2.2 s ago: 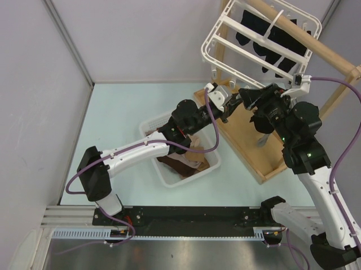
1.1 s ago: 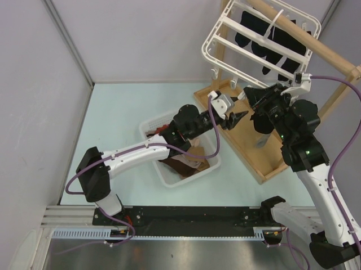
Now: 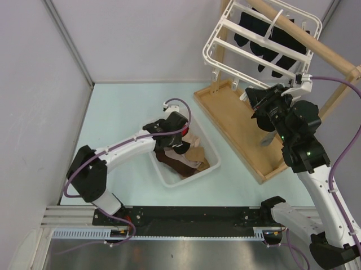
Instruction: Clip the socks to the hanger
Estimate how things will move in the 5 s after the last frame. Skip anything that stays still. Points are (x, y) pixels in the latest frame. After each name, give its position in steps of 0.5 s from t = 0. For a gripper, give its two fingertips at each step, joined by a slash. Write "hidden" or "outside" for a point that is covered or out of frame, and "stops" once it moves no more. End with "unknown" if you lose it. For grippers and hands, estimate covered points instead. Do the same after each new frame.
black sock with white stripes: (180, 146) (182, 144) (189, 137) (196, 130) (208, 124) (224, 117) (230, 113) (232, 115) (234, 116) (235, 115) (237, 114)
robot's left gripper: (167, 138)/(176, 138) (171, 141)/(179, 141) (174, 132)/(174, 132) (180, 120)/(180, 120) (212, 116)/(212, 116) (227, 104)/(227, 104) (233, 105)/(234, 105) (237, 104)/(237, 104) (240, 107)/(240, 107) (240, 104)/(240, 104) (244, 104)/(244, 104)

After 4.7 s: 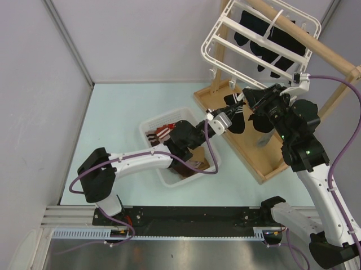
black sock with white stripes: (235, 114) (240, 114) (248, 111) (247, 114) (249, 114) (250, 113) (250, 114) (256, 114) (257, 115) (260, 116) (261, 117)
robot's left gripper: (241, 104)/(242, 104) (243, 103)/(244, 104) (237, 97)/(247, 110) (223, 88)/(242, 102) (227, 82)/(244, 91) (234, 82)/(241, 86) (236, 84)/(240, 85) (238, 92)/(241, 94) (242, 96)/(244, 99) (245, 99)/(248, 102) (247, 100)/(249, 103)
robot's right gripper: (246, 90)/(248, 90) (246, 90)/(248, 90) (242, 91)/(253, 94) (247, 90)/(259, 94) (247, 91)/(260, 94) (249, 92)/(262, 95) (250, 95)/(263, 96) (236, 99)/(248, 96) (237, 95)/(250, 93) (235, 92)/(247, 91) (240, 90)/(246, 90)

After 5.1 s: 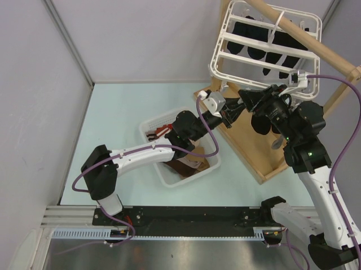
gray sock with red-striped cuff: (171, 142) (171, 142) (171, 142) (171, 142) (171, 142) (171, 142) (171, 138) (180, 126) (200, 117) (225, 128) (231, 128)
robot's left gripper: (247, 100)/(249, 103) (231, 109)/(245, 126) (187, 116)/(207, 125) (160, 130)/(176, 130) (160, 132)/(169, 130) (163, 132)/(165, 131) (161, 122)/(162, 122) (177, 107)/(177, 107) (209, 109)/(209, 109) (233, 112)/(233, 112) (238, 113)/(238, 113)

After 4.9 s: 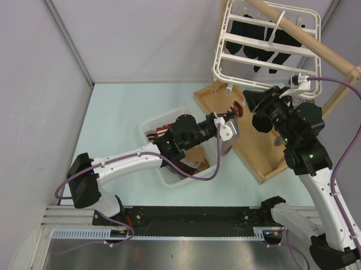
black sock with white stripes: (262, 116) (262, 116) (262, 116) (261, 116) (258, 115) (264, 115) (263, 114) (262, 114) (266, 114) (274, 114) (274, 114)
gray sock with red-striped cuff: (231, 129) (233, 124) (235, 123) (236, 124) (238, 114) (234, 118) (238, 114) (238, 112) (245, 117) (254, 122) (255, 121)
robot's left gripper: (237, 112)/(237, 112) (239, 112)/(239, 112) (240, 109)/(240, 109) (243, 108)/(243, 108) (239, 100)/(247, 117) (217, 92)/(233, 111) (212, 78)/(229, 91) (220, 74)/(230, 81) (225, 78)/(228, 80) (234, 90)/(237, 92) (243, 97)/(245, 100)
robot's right gripper: (246, 91)/(250, 91) (245, 91)/(250, 91) (245, 91)/(249, 92) (244, 91)/(249, 92) (242, 94)/(254, 95) (246, 95)/(259, 96) (246, 95)/(260, 97) (247, 94)/(261, 96) (247, 96)/(261, 97) (239, 99)/(250, 94) (236, 96)/(248, 94)

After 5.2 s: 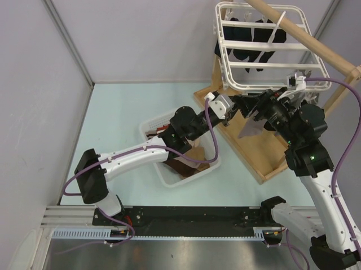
black sock with white stripes: (272, 114) hidden (280, 117) hidden hidden hidden hidden hidden hidden hidden hidden
gray sock with red-striped cuff: (254, 120) (260, 125) (257, 120) (263, 123) (257, 121) (256, 121) (256, 121) (258, 121) (260, 122) (260, 122) (256, 122)
gray sock with red-striped cuff: (176, 150) (176, 150) (176, 150) (176, 150) (176, 150) (176, 150) (177, 149) (190, 140) (204, 130) (215, 127) (223, 125)
robot's left gripper: (244, 97)/(246, 100) (248, 100)/(250, 103) (238, 101)/(251, 118) (196, 117)/(215, 130) (161, 126)/(178, 126) (158, 131)/(166, 130) (164, 130)/(164, 130) (166, 117)/(166, 117) (195, 108)/(195, 108) (221, 107)/(221, 107) (228, 109)/(228, 109)
robot's right gripper: (235, 96)/(246, 94) (240, 94)/(246, 94) (241, 95)/(246, 94) stops

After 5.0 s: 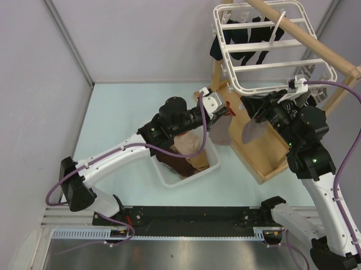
black sock with white stripes: hidden hidden hidden hidden hidden hidden hidden (279, 115) (276, 116) (269, 117) (269, 117)
gray sock with red-striped cuff: (223, 125) (225, 128) (226, 126) (226, 125) (226, 125) (227, 127) (231, 126) (231, 121) (228, 119) stops
robot's left gripper: (228, 109)/(228, 109) (231, 107)/(231, 107) (234, 106)/(234, 106) (235, 107)/(235, 107) (234, 107)/(234, 107) (235, 107)/(235, 107) (234, 103)/(236, 107) (199, 95)/(217, 113) (113, 123)/(136, 125) (101, 134)/(124, 131) (98, 138)/(120, 134)
robot's right gripper: (243, 97)/(247, 96) (242, 97)/(246, 96) (241, 97)/(245, 96) (241, 97)/(244, 96) (241, 97)/(245, 96) (240, 97)/(244, 97) (236, 100)/(249, 97) (249, 107)/(270, 103) (277, 131)/(301, 132) (297, 147)/(322, 152) (297, 148)/(322, 154)

